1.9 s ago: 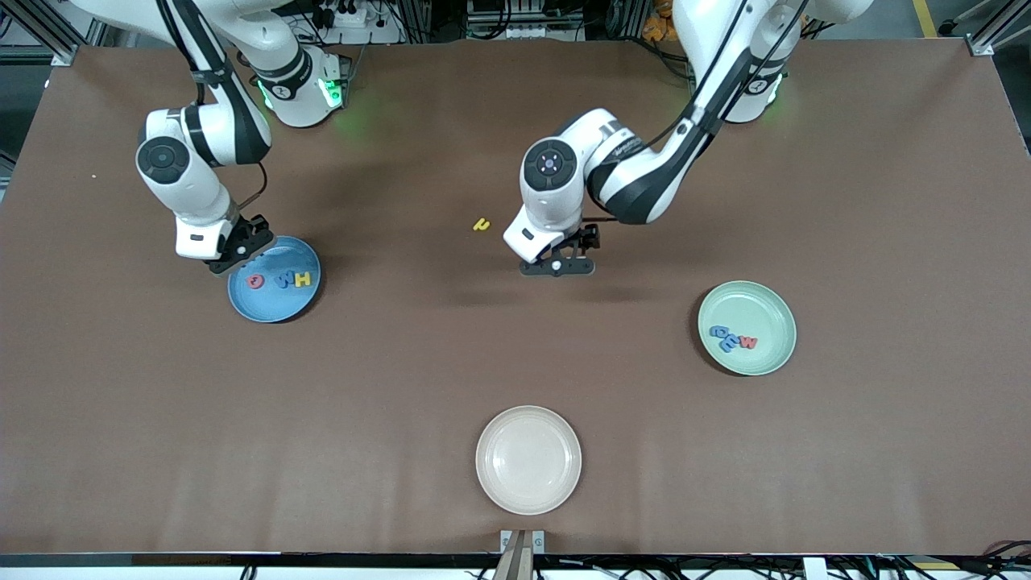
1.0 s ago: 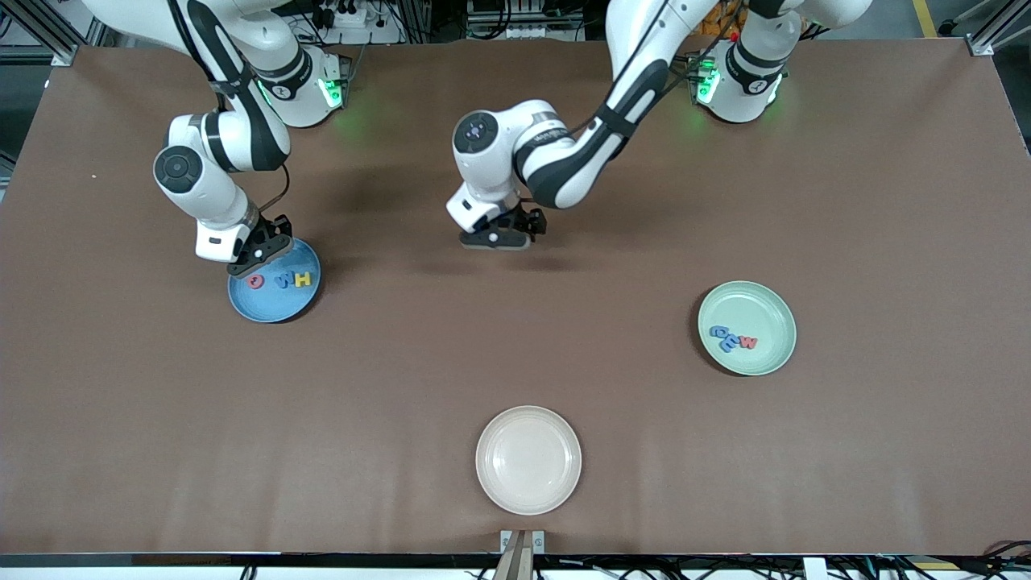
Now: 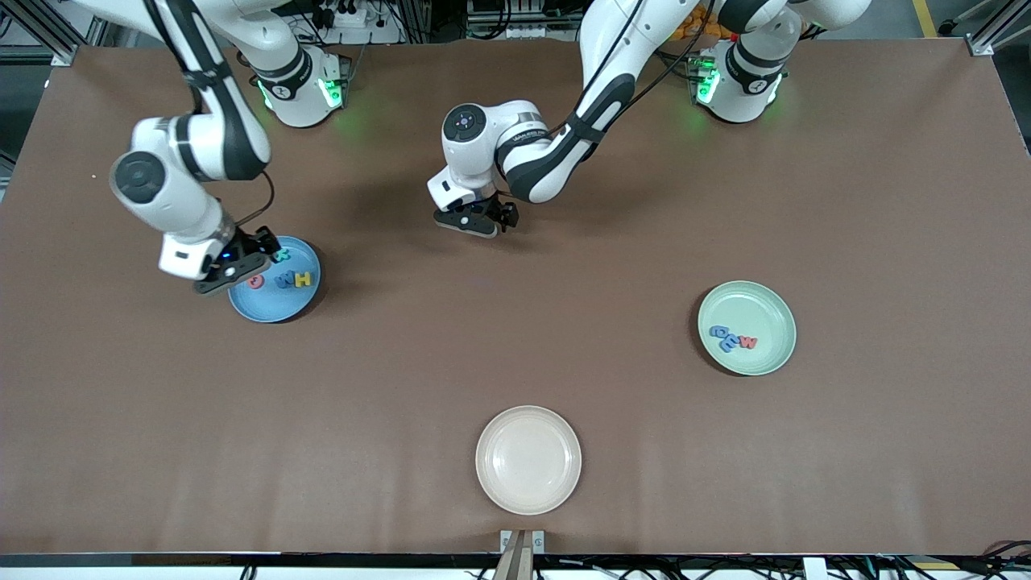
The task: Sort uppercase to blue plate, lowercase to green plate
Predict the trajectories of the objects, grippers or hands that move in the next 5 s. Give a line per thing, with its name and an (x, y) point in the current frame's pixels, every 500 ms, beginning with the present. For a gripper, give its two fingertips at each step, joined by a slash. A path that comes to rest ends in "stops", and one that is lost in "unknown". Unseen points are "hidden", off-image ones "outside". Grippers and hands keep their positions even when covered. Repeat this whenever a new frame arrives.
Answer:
robot's left gripper: (465, 219)/(502, 228) (462, 218)/(498, 228) (461, 214)/(497, 224) (460, 215)/(496, 225) (460, 215)/(496, 225) (460, 216)/(496, 226) (461, 220)/(497, 229) (463, 222)/(488, 227) (468, 223)/(481, 225) (476, 239)/(490, 239) (517, 286)/(531, 281)
robot's right gripper: (235, 276)/(270, 260) (158, 271)/(210, 258) (100, 254)/(163, 242) (55, 222)/(128, 210) (50, 218)/(124, 207) (18, 212)/(91, 205) (21, 207)/(95, 200) (23, 206)/(97, 199) (28, 214)/(102, 206) (22, 244)/(96, 236) (22, 246)/(97, 238)

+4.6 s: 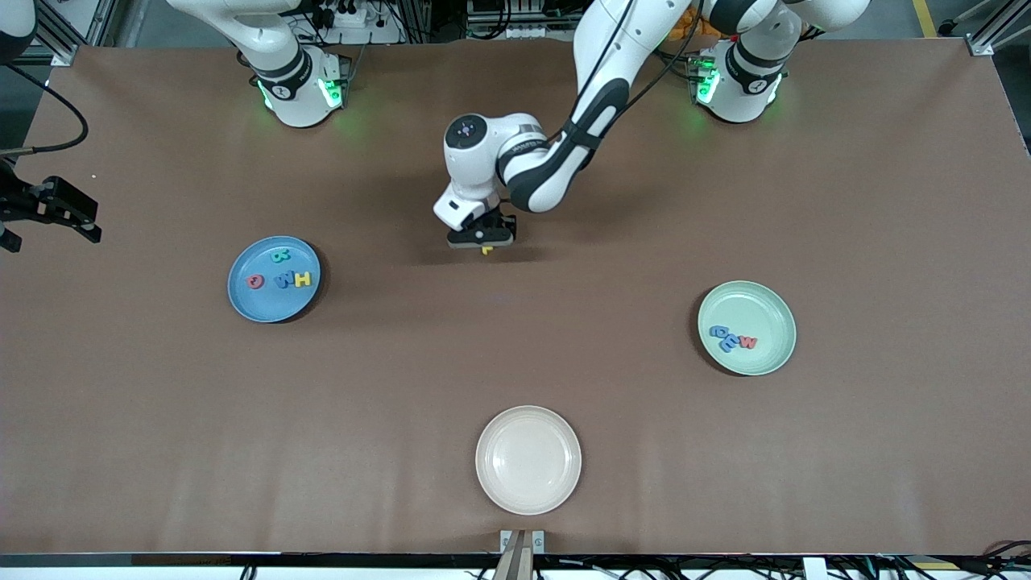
yellow letter: (487, 248) hidden hidden hidden hidden hidden (741, 327) stops
robot's left gripper: (479, 245)/(493, 244) (530, 296)/(544, 291) (595, 345)/(607, 336) (655, 355)/(665, 343) (728, 363)/(736, 348) (736, 346)/(748, 322) (763, 368)/(781, 325) (814, 360)/(838, 315) (825, 315)/(861, 276) (856, 269)/(906, 245) (877, 215)/(948, 211)
robot's right gripper: (22, 245)/(96, 237) (23, 246)/(97, 238) (29, 244)/(102, 235) (17, 227)/(94, 218) outside/(79, 203) stops

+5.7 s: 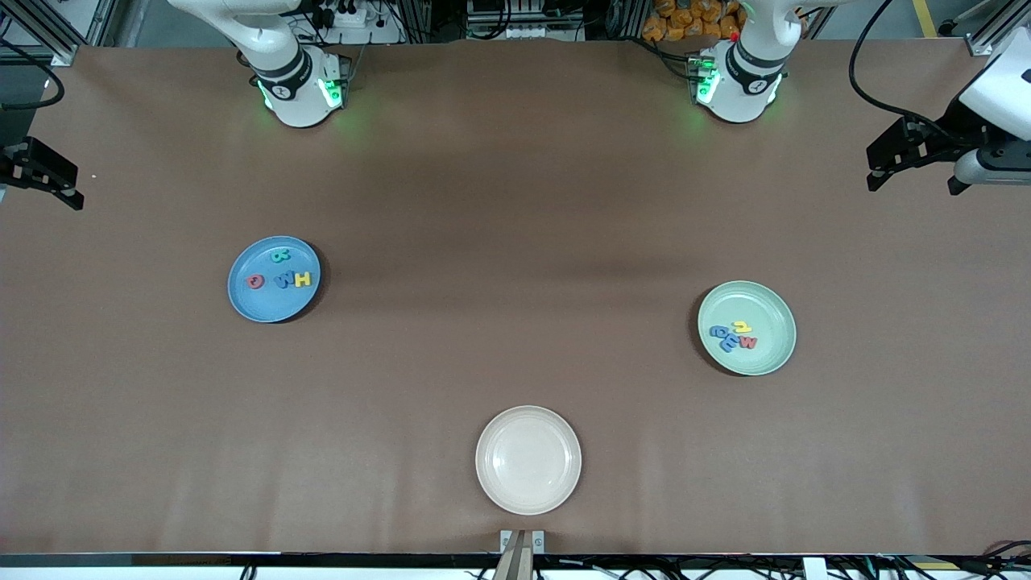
robot's right gripper: (1, 213)/(79, 204) (1, 213)/(79, 204) (4, 214)/(82, 206) (6, 215)/(83, 206) (8, 215)/(85, 206) (13, 217)/(89, 207) (13, 217)/(89, 207) (12, 217)/(88, 208) (10, 234)/(85, 223) (7, 218)/(75, 220) (13, 202)/(76, 215)

